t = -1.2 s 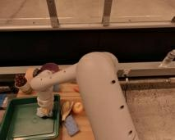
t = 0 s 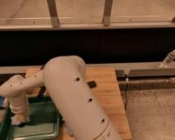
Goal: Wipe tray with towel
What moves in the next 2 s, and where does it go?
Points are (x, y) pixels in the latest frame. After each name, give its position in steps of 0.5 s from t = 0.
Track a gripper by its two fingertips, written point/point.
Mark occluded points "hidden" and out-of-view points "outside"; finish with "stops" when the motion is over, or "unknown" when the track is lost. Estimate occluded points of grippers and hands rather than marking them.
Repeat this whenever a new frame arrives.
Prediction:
small grey towel: (20, 120) (32, 123) (38, 119) (36, 114) (27, 117)
robot's right gripper: (22, 124)/(22, 123) (33, 128)/(34, 126) (43, 125)/(44, 124) (38, 115)/(38, 114) (28, 121)/(29, 120)

